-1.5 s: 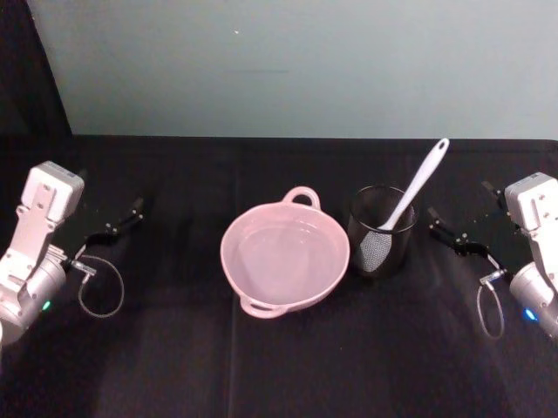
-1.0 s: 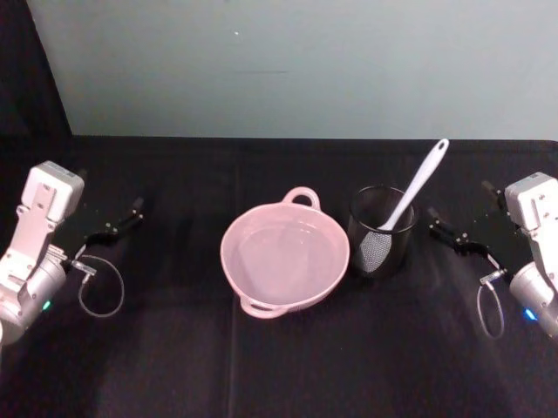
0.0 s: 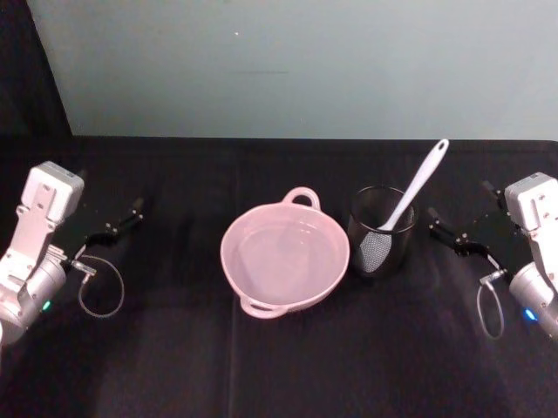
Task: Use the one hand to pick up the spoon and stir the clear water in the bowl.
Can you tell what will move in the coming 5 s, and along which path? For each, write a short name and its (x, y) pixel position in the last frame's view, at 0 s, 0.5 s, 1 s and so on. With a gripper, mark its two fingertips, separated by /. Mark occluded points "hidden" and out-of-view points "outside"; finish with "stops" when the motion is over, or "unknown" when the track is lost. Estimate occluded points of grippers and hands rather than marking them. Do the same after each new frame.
white spatula spoon: (403, 206) (403, 206) (403, 206) (403, 206) (403, 206) (403, 206) (403, 204) (404, 192) (399, 155) (390, 135) (381, 136)
robot's right gripper: (431, 214)/(482, 188) (436, 209)/(488, 187) (442, 190)/(487, 187) (419, 159)/(450, 169) (411, 143)/(433, 159) (415, 141)/(429, 149) (425, 144)/(429, 146) (420, 126)/(425, 127) (398, 84)/(403, 82) (382, 57)/(387, 54) (383, 57)/(388, 54)

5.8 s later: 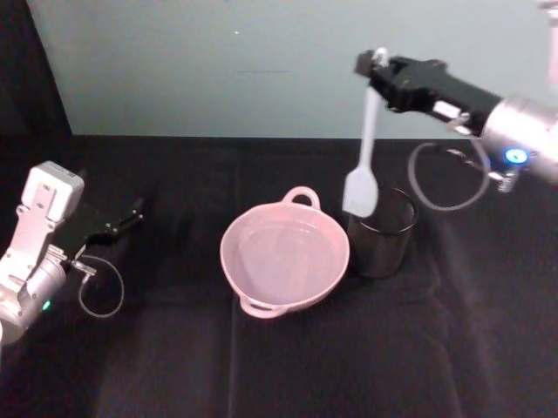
white spatula spoon: (368, 137) (320, 170) (272, 204) (263, 195) (288, 185) (294, 204) (261, 208) (264, 192) (282, 186) (287, 199) (260, 210)
robot's right gripper: (356, 66)/(361, 63) (265, 103)/(270, 99) (252, 148)/(256, 144) (242, 143)/(247, 139) (272, 126)/(277, 122) (281, 150)/(286, 146) (242, 156)/(247, 152) (235, 131)/(240, 128) (272, 125)/(277, 122) (272, 147)/(277, 143) (236, 154)/(240, 150)

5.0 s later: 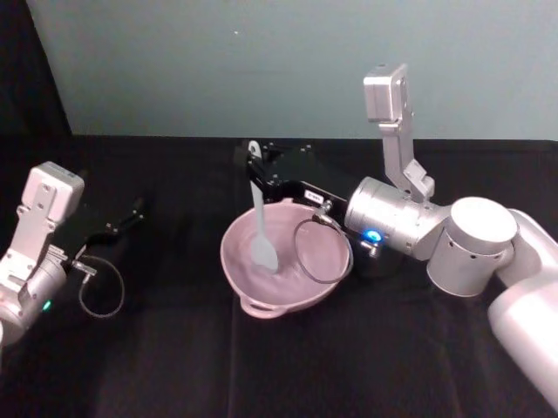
white spatula spoon: (260, 210) (272, 206) (284, 202) (291, 198) (276, 192) (261, 185) (280, 199) (290, 207) (269, 196) (268, 183) (292, 193)
robot's right gripper: (236, 154)/(240, 150) (231, 129)/(236, 126) (276, 124)/(281, 121) (272, 145)/(277, 141) (228, 143)/(233, 140) (240, 127)/(245, 123) (283, 132)/(289, 129) (269, 154)/(275, 151) (231, 148)/(236, 144) (246, 123)/(251, 120) (285, 132)/(290, 129)

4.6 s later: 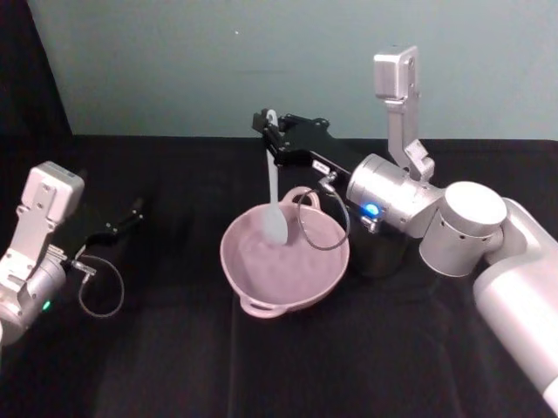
white spatula spoon: (274, 180) (297, 196) (283, 213) (252, 202) (265, 186) (297, 187) (286, 207) (247, 197) (263, 182) (276, 187) (285, 197)
robot's right gripper: (257, 122)/(262, 119) (288, 136)/(294, 133) (263, 160)/(268, 156) (226, 146)/(232, 142) (240, 127)/(245, 123) (279, 128)/(284, 125) (264, 150)/(270, 147) (215, 139)/(220, 136) (238, 120)/(243, 117) (278, 127)/(283, 124) (280, 140)/(285, 137)

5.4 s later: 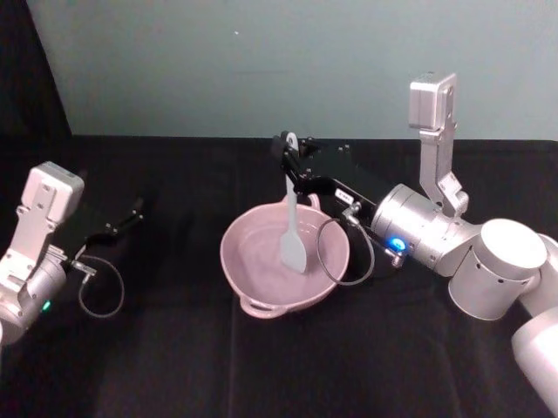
white spatula spoon: (292, 206) (295, 177) (299, 149) (342, 136) (413, 132) (407, 162) (402, 183) (398, 194) (397, 198) stops
robot's right gripper: (275, 144)/(280, 141) (276, 105)/(282, 102) (278, 66)/(284, 63) (335, 47)/(341, 45) (417, 57)/(423, 56) (420, 93)/(425, 93) (421, 118)/(426, 119) (416, 128)/(421, 129) (412, 134)/(418, 135) (412, 155)/(433, 161) (415, 177)/(446, 183)

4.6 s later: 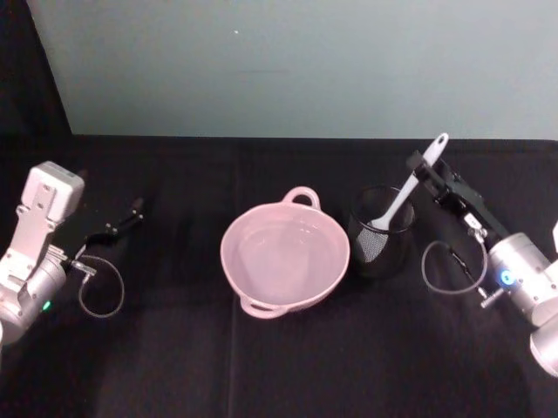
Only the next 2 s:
robot's right gripper: (412, 160)/(436, 166) (418, 187)/(453, 190) (448, 209)/(499, 199) (421, 206)/(468, 182) (421, 205)/(469, 181)

